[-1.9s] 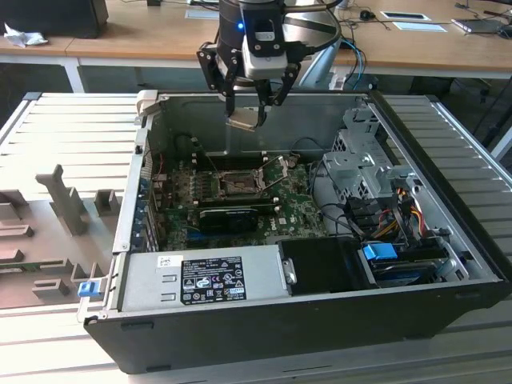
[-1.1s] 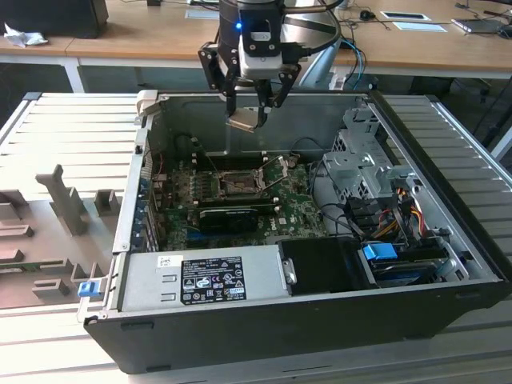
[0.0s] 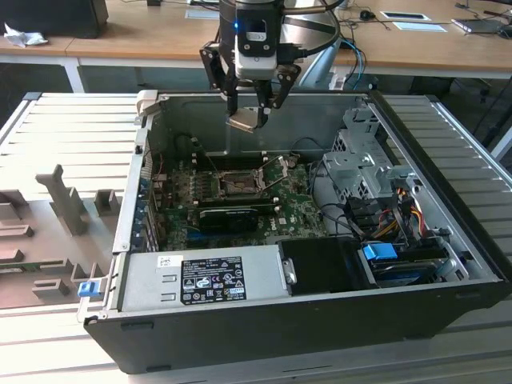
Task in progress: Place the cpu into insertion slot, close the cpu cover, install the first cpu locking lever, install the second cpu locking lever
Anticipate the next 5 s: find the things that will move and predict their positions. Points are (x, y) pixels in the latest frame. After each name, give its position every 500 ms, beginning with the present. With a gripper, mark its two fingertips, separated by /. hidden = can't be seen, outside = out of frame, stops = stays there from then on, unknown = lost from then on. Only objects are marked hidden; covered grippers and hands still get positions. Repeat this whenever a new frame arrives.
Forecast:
silver CPU chip: (244, 120) (245, 121) (245, 122) (245, 124) (245, 126) (246, 128) stops
gripper: (260, 133)/(235, 124) (260, 134)/(236, 124) (260, 135)/(237, 124) (260, 139)/(238, 127) (260, 142)/(239, 130) (260, 144)/(239, 131) stops

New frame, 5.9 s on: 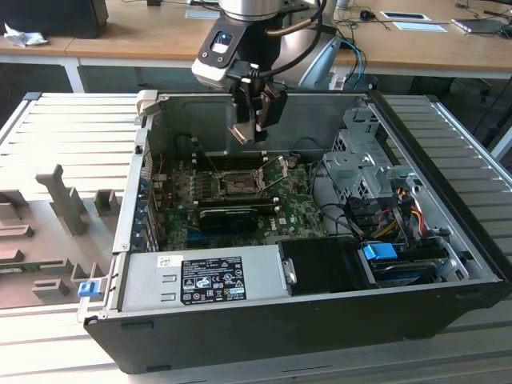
silver CPU chip: (246, 132) (246, 133) (246, 135) (246, 136) (246, 138) (246, 140) (246, 141) (246, 142) (246, 144) stops
gripper: (258, 149)/(244, 133) (258, 149)/(245, 133) (258, 150)/(246, 133) (257, 153)/(246, 137) (257, 156)/(246, 139) (257, 157)/(246, 141) (256, 159)/(247, 141) (256, 160)/(247, 143) stops

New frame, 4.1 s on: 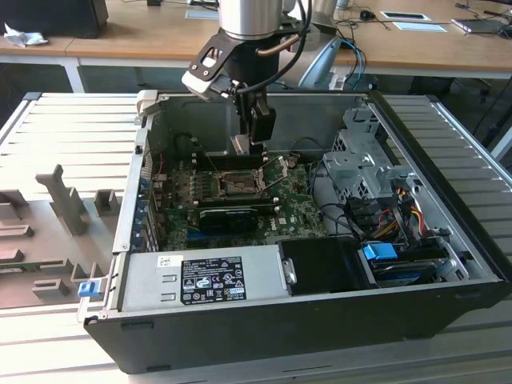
silver CPU chip: (246, 144) (246, 145) (246, 147) (246, 148) (245, 151) (245, 154) (245, 156) (244, 160) (244, 163) (243, 167) (243, 171)
gripper: (256, 162)/(247, 144) (255, 163)/(247, 145) (255, 164)/(247, 147) (254, 166)/(248, 149) (254, 168)/(249, 150) (253, 171)/(249, 153) (252, 174)/(250, 156) (252, 179)/(250, 161) (252, 183)/(249, 165) (251, 186)/(248, 169) (250, 188)/(247, 171)

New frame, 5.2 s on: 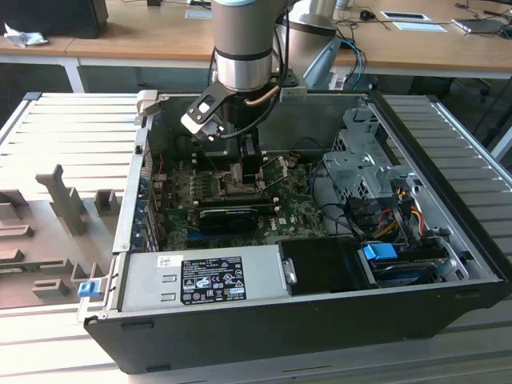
gripper: (250, 189)/(247, 172) (250, 189)/(246, 172) (249, 189)/(246, 172) (248, 186)/(245, 170) (248, 184)/(244, 168) (246, 189)/(243, 172) (245, 193)/(242, 176) (243, 194)/(241, 178) stops

